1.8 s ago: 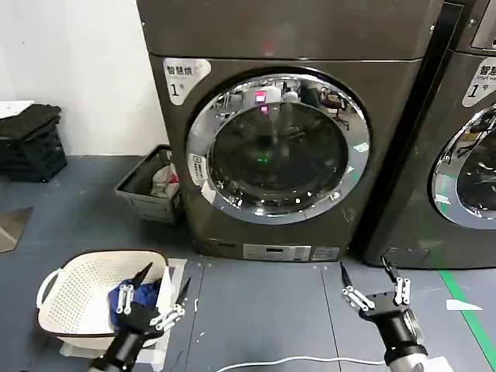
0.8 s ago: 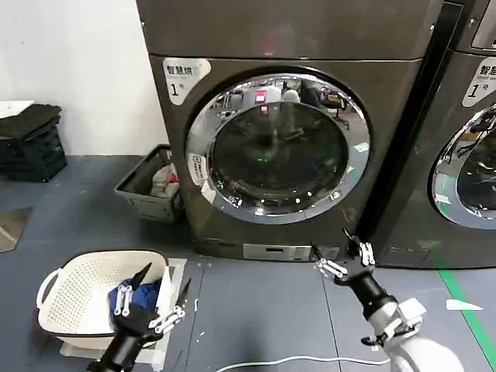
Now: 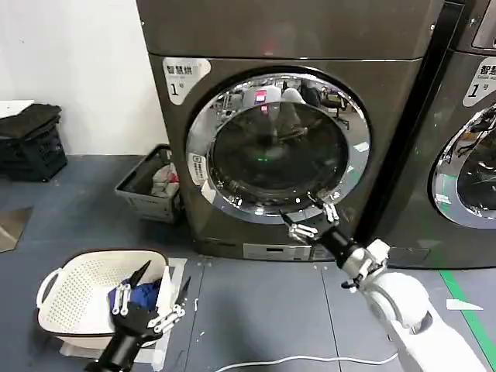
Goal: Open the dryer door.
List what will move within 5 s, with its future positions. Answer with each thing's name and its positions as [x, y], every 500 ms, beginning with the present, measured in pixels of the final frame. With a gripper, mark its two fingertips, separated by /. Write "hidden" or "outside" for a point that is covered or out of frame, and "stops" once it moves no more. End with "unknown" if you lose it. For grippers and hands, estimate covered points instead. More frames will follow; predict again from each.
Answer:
round glass dryer door with chrome rim: [277, 149] [277, 149] [277, 149] [277, 149] [277, 149] [277, 149] [277, 149] [277, 149] [277, 150] [275, 156] [276, 164]
robot's left gripper: [155, 257]/[192, 273] [155, 257]/[191, 272] [154, 257]/[190, 272] [150, 256]/[187, 271] [148, 255]/[186, 271] [147, 256]/[185, 271] [145, 256]/[183, 271] [145, 256]/[182, 271] [143, 256]/[181, 271] [132, 254]/[170, 267] [125, 246]/[162, 259]
robot's right gripper: [280, 204]/[303, 189] [260, 194]/[282, 178] [237, 187]/[258, 170] [217, 182]/[237, 164] [206, 179]/[225, 161] [200, 177]/[219, 160] [194, 177]/[213, 160] [190, 179]/[207, 161] [186, 189]/[201, 170] [185, 202]/[196, 179] [190, 220]/[196, 192]

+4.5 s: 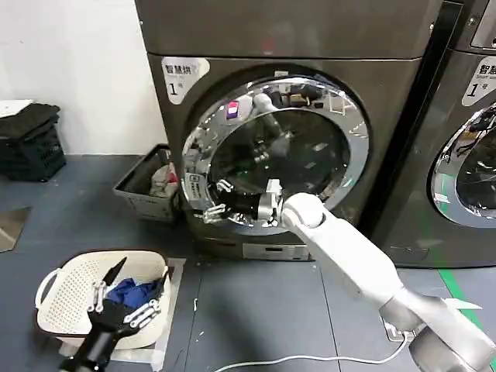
round glass dryer door with chrome rim: [275, 156] [276, 164] [278, 173] [279, 181] [288, 195] [297, 199] [302, 202] [306, 205] [322, 212] [357, 224] [392, 235]
robot's left gripper: [132, 254]/[170, 267] [125, 246]/[162, 259] [127, 235]/[163, 248] [134, 227]/[165, 245] [144, 214]/[171, 233] [163, 203]/[185, 226] [204, 204]/[221, 230] [244, 201]/[259, 230] [278, 203]/[292, 234] [307, 198]/[321, 229] [337, 195]/[352, 228]
robot's right gripper: [185, 202]/[196, 179] [190, 220]/[196, 192] [205, 243]/[203, 211] [227, 271]/[218, 234] [253, 297]/[237, 256] [283, 295]/[268, 253] [323, 294]/[312, 251] [368, 279]/[372, 239] [437, 257]/[467, 230] outside outside

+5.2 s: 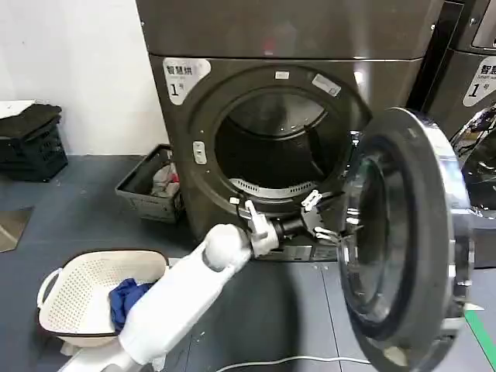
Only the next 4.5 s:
round glass dryer door with chrome rim: [406, 240] [432, 239] [448, 228] [449, 219] stops
robot's left gripper: [347, 194]/[364, 226] [374, 181]/[394, 212] [385, 164]/[410, 192] [358, 159]/[381, 182] [362, 172]/[387, 195] [316, 179]/[344, 200] [218, 198]/[244, 214] [132, 229]/[161, 234] [92, 250]/[124, 246] [73, 286]/[106, 277]

